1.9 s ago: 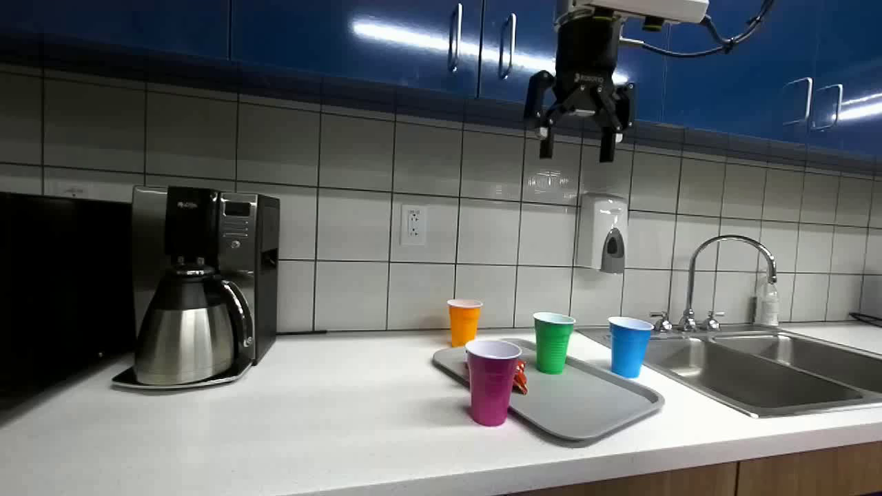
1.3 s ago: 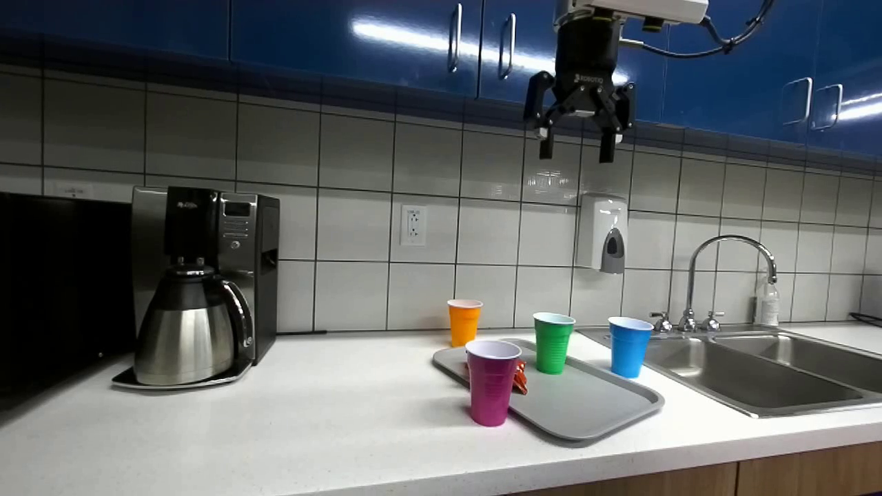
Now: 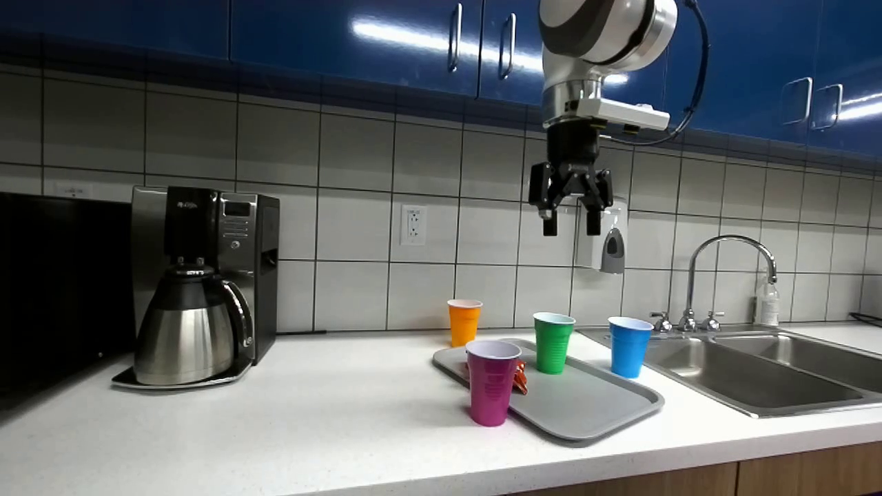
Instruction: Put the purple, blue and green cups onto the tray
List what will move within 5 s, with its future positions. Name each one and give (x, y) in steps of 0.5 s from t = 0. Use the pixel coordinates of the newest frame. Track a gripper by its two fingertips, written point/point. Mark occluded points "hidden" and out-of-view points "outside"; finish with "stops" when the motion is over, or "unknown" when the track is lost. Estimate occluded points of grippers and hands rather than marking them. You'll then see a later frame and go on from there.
purple cup: (491, 382) (491, 382) (491, 382) (491, 382) (491, 382) (491, 382) (491, 382) (492, 382) (487, 374) (478, 361) (474, 347)
gripper: (591, 235)/(553, 236) (592, 262)/(556, 267) (575, 291)/(541, 298) (555, 321)/(519, 328) (525, 342)/(485, 349) (522, 346)/(483, 355) (531, 352)/(492, 361) (523, 362)/(497, 368) (510, 368)/(506, 369) (491, 366)/(488, 366) (494, 332)/(491, 332)

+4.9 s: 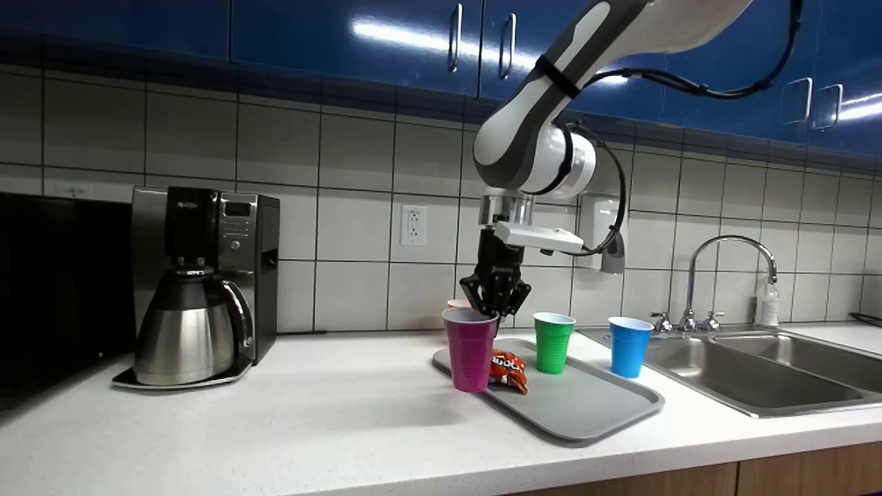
purple cup: (470, 349) (503, 334) (526, 344) (547, 361) (559, 374) (562, 378) (560, 379) stops
gripper: (491, 337)/(488, 337) (521, 316)/(519, 316) (553, 334)/(551, 334) (572, 346)/(571, 346) (574, 359)/(572, 360) (581, 362)/(579, 362) (578, 362)/(576, 362) (571, 365)/(569, 366) (572, 364)/(557, 368) (571, 337)/(540, 344) (576, 315)/(543, 320)

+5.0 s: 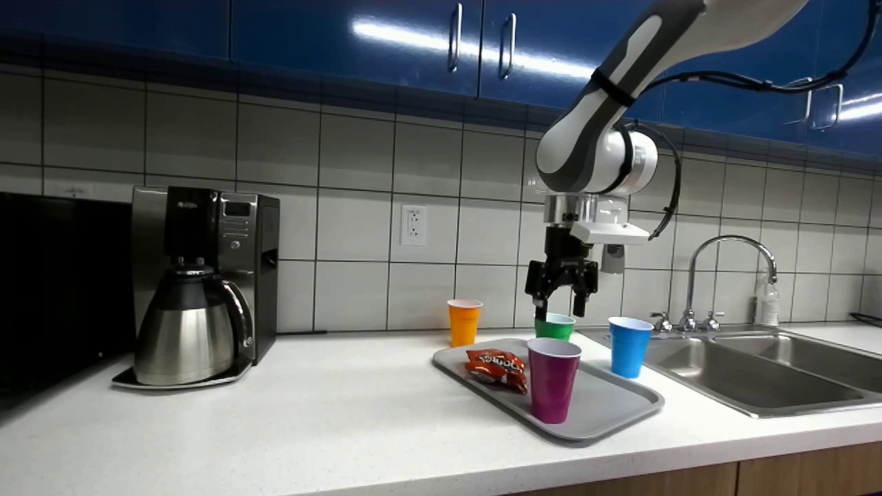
gripper: (576, 315)/(543, 320) (598, 296)/(565, 299) (631, 292)/(597, 295) (632, 304)/(599, 308) (624, 317)/(591, 320) (620, 321)/(587, 324) (623, 329)/(590, 333) (629, 330)/(595, 334) (622, 335)/(603, 337) (615, 333)/(613, 333) (618, 330)/(616, 331)

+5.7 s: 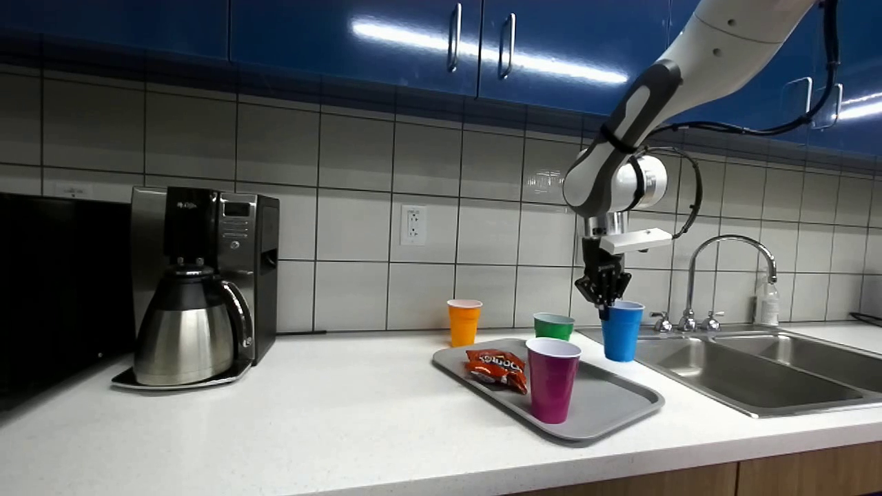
blue cup: (622, 331) (618, 339) (615, 347) (610, 350) (612, 354) (613, 357) stops
gripper: (607, 319)/(606, 319) (603, 322)/(602, 322) (601, 336)/(600, 336) (596, 339)/(595, 340) (597, 341)/(595, 342) (599, 344)/(598, 344) (601, 347)/(600, 348) (611, 339)/(593, 347) (611, 312)/(579, 322) (599, 292)/(568, 300) (578, 287)/(545, 295)

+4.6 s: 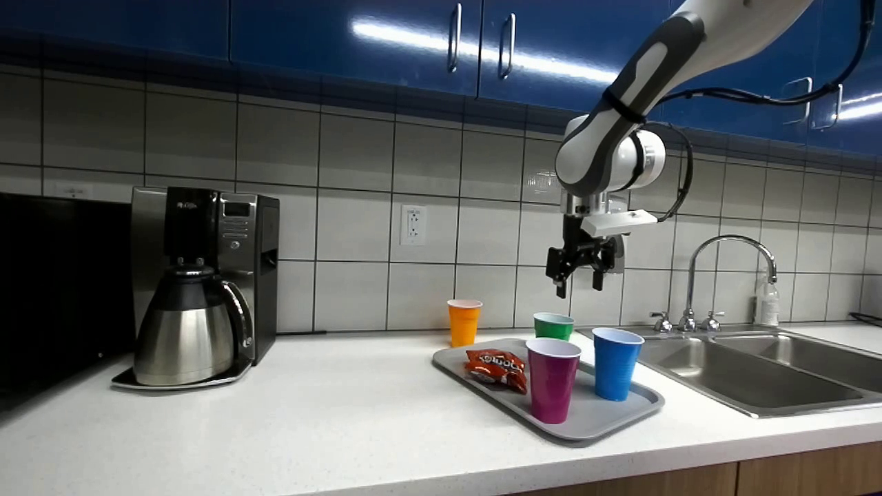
gripper: (596, 289)/(564, 297) (573, 290)/(540, 297) (550, 301)/(516, 307) (528, 303)/(495, 308) (511, 305)/(479, 308) (503, 302)/(471, 304) (501, 302)/(469, 303) (500, 308)/(468, 309) (501, 312)/(469, 313) (495, 316)/(474, 317) (486, 319)/(483, 320)

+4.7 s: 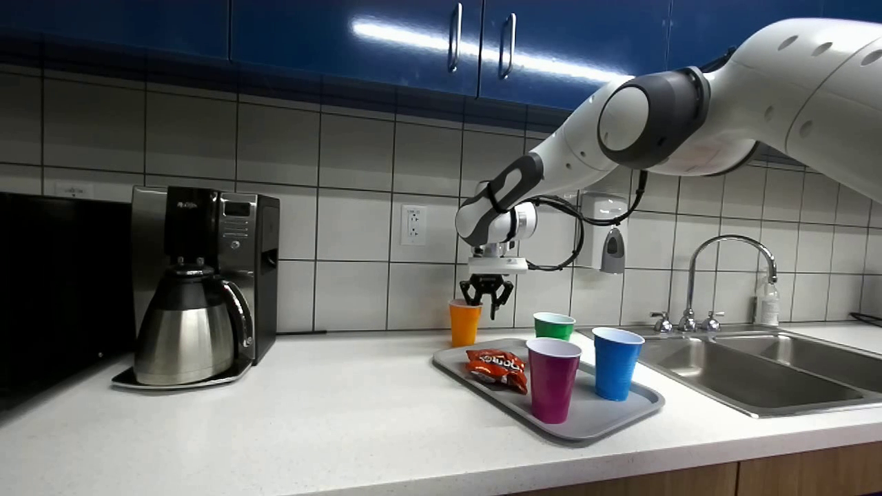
orange cup: (466, 322) (467, 322) (465, 316) (462, 309) (463, 305) (470, 304) (477, 308) (483, 315) (486, 320) (489, 325) (492, 329)
gripper: (493, 318)/(477, 319) (484, 318)/(482, 318) (482, 315)/(480, 315) (476, 306)/(474, 306) (478, 297)/(476, 297) (486, 298)/(484, 298) (494, 300)/(492, 300) (499, 306)/(497, 306) (503, 314)/(501, 314) (507, 320)/(505, 320) (509, 321)/(507, 321)

